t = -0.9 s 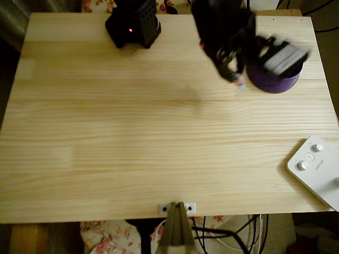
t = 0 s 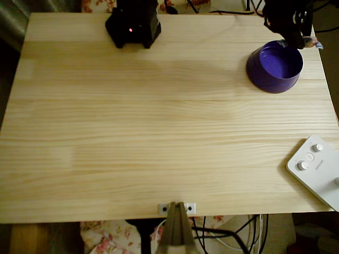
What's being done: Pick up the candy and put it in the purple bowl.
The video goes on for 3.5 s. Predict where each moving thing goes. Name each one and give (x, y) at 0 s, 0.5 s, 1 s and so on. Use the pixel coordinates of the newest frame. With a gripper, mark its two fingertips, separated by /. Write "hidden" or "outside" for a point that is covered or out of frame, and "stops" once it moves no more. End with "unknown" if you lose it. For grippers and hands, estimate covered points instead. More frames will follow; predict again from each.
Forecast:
wrapped candy: (303, 42) (282, 61) stops
gripper: (309, 41)/(305, 47) (301, 45)/(294, 55) (272, 66)/(272, 66) (195, 99)/(194, 99) (125, 102)/(125, 102) (121, 100)/(120, 100) stops

